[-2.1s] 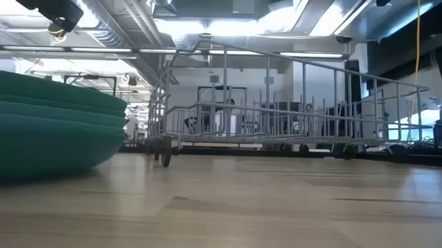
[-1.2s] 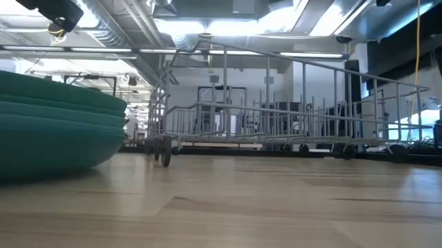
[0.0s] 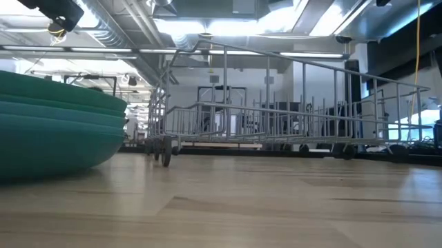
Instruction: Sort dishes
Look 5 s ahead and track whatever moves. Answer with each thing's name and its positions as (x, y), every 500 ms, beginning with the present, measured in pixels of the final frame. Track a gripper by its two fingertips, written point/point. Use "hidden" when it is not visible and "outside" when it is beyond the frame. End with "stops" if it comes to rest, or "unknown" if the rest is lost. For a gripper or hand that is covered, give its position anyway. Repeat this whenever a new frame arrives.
green plate: (43, 101) (43, 101) (43, 101) (43, 101) (43, 101) (43, 101) (43, 101) (43, 101) (43, 101) (43, 101) (55, 98)
green plate: (43, 116) (43, 116) (43, 116) (43, 116) (43, 116) (43, 116) (43, 116) (43, 116) (43, 116) (43, 116) (55, 114)
teal plate: (43, 125) (43, 125) (43, 125) (43, 125) (43, 125) (43, 125) (43, 125) (43, 125) (43, 125) (43, 125) (55, 124)
teal plate: (43, 136) (43, 136) (43, 136) (43, 136) (43, 136) (43, 136) (43, 136) (43, 136) (43, 136) (43, 136) (55, 135)
teal plate: (43, 150) (43, 150) (43, 150) (43, 150) (43, 150) (43, 150) (43, 150) (43, 150) (43, 150) (43, 150) (55, 151)
robot's left gripper: (81, 15)/(81, 15) outside outside (106, 55)/(105, 46) (64, 94)/(61, 88) (57, 116)/(51, 112) (23, 95)/(16, 90) (47, 87)/(42, 80) (57, 104)/(53, 97) (50, 116)/(46, 110) (47, 114)/(47, 113)

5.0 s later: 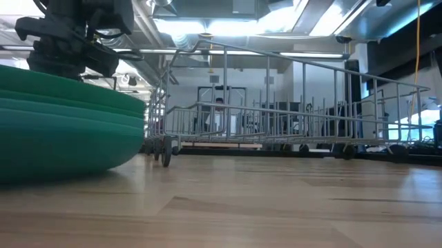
green plate: (55, 98) (62, 93) (68, 87) (69, 68) (61, 29) hidden (116, 1) (213, 8) (213, 14) (218, 51) (220, 58)
green plate: (55, 114) (58, 111) (61, 108) stops
robot's left gripper: (47, 114)/(47, 113) (45, 113)/(45, 113) (62, 88)/(62, 88) (64, 75)/(64, 75) (35, 49)/(35, 49) outside outside outside outside (182, 24)/(182, 24) (186, 20)/(186, 20)
robot's right gripper: outside outside outside outside outside outside outside outside outside outside (259, 1)/(256, 14)

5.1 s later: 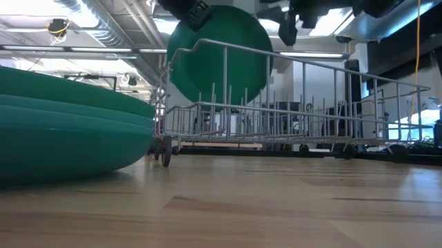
green plate: (220, 58) (220, 58) (222, 59) (223, 64) (222, 70) (224, 70) (226, 69) (233, 59) (240, 49) (266, 57) (282, 66)
robot's left gripper: (186, 20)/(186, 20) (186, 20)/(186, 20) (188, 22)/(188, 22) (189, 21)/(189, 21) (193, 29)/(193, 29) (194, 29)/(195, 29) (194, 20)/(201, 30) outside outside outside outside
robot's right gripper: (259, 4)/(256, 17) (256, 11)/(254, 25) (260, 24)/(258, 36) (259, 32)/(257, 45) (253, 44)/(252, 49) (251, 36)/(251, 38) (246, 30)/(246, 31) (244, 24)/(244, 24) (256, 1)/(256, 1) (286, 26)/(286, 26) (301, 39)/(301, 39)

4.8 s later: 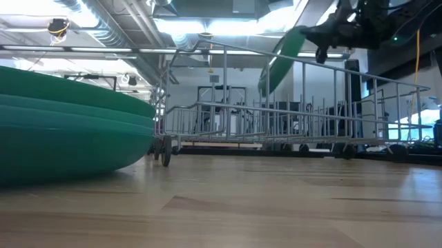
green plate: (282, 61) (282, 72) (280, 72) (278, 77) (278, 84) (278, 86) (278, 91) (278, 100) (278, 107) (280, 110) (282, 110)
robot's right gripper: (300, 32)/(300, 32) (299, 48)/(299, 48) (298, 55)/(298, 55) (296, 62)/(296, 62) (294, 71)/(294, 71) (294, 72)/(294, 72) (294, 76)/(294, 76) (292, 81)/(292, 82) (291, 87)/(291, 89) (291, 91)/(292, 96) (297, 93)/(300, 98)

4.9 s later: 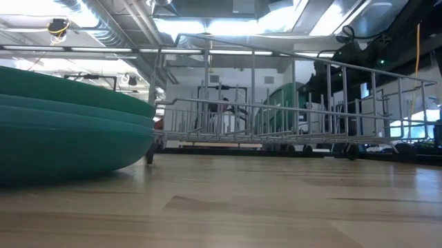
green plate: (280, 110) (292, 111) stops
grey wire dish rack: (273, 105) (287, 107) stops
robot's left gripper: outside outside outside outside outside (92, 28)/(96, 23) (63, 68)/(65, 65) (49, 99)/(51, 98) (54, 114)/(56, 114) stops
robot's right gripper: (295, 94)/(297, 99) (309, 97)/(314, 100) (324, 85)/(329, 89) (335, 37)/(338, 44) outside/(350, 1) outside outside outside stops

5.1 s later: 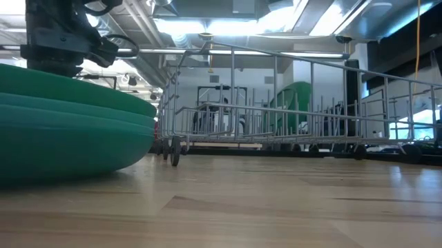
green plate: (64, 105) (64, 103) (69, 89) (75, 90) (81, 103) (85, 110) (85, 110) (87, 109) (89, 108) (91, 102) (93, 92)
teal plate: (63, 122) (64, 120) (68, 110) (74, 110) (80, 123) (84, 134) (83, 137) (86, 132) (89, 128) (91, 122) (92, 114)
teal plate: (63, 134) (64, 133) (67, 130) (73, 132) (79, 141) (84, 147) (83, 145) (86, 142) (89, 138) stops
teal plate: (63, 152) (64, 152) (67, 152) (73, 153) (79, 154) (84, 156) (83, 156) (86, 156) (90, 156) stops
robot's left gripper: (55, 115)/(55, 115) (49, 115)/(50, 114) (47, 123)/(47, 123) (50, 118)/(50, 118) (52, 102)/(52, 102) (57, 80)/(57, 80) (59, 80)/(59, 80) (55, 106)/(55, 106) (58, 101)/(58, 101) (60, 112)/(60, 112) (61, 113)/(63, 111)

